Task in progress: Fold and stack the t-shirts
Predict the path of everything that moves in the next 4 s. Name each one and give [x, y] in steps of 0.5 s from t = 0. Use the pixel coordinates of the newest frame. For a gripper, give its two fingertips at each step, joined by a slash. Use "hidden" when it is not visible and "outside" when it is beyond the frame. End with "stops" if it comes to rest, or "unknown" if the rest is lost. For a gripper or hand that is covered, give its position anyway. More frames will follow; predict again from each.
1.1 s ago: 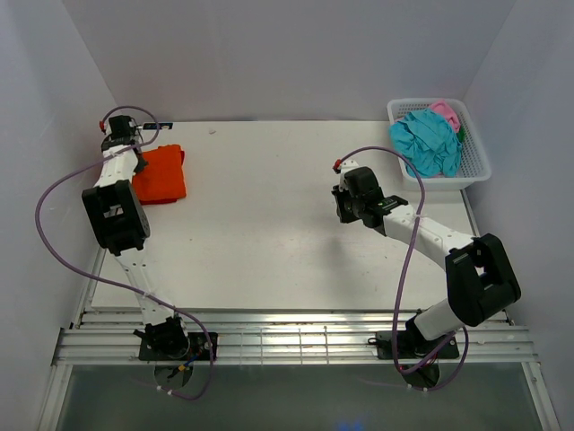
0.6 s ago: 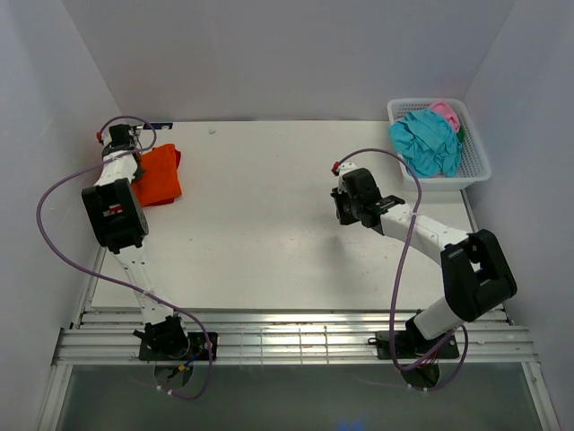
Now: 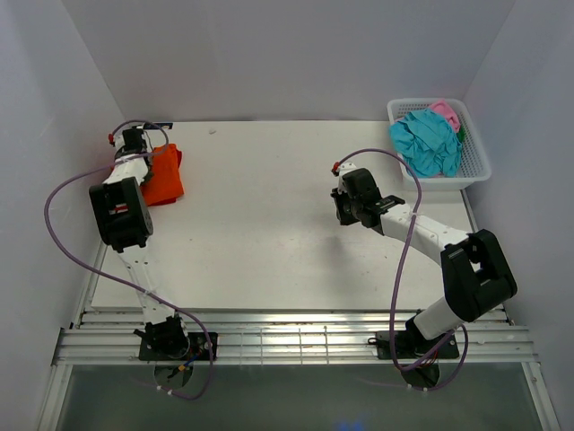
folded orange t-shirt: [151, 176] [152, 176] [153, 176] [149, 177] [146, 179] [143, 180] [141, 181] stops
robot's left gripper: [138, 186]/[138, 186] [144, 181]/[144, 181] [133, 172]/[133, 172] [119, 165]/[119, 165] [113, 188]/[134, 178] [115, 135]/[143, 122] [142, 171]/[144, 170] [151, 189]/[160, 184] [168, 162]/[190, 150]
robot's right gripper: [338, 215]/[342, 214] [338, 215]/[342, 214] [338, 216]/[342, 214] [338, 217]/[341, 216] [337, 217]/[341, 216] [337, 218]/[341, 216] [337, 217]/[341, 216] [339, 211]/[343, 209] [343, 203]/[349, 201]

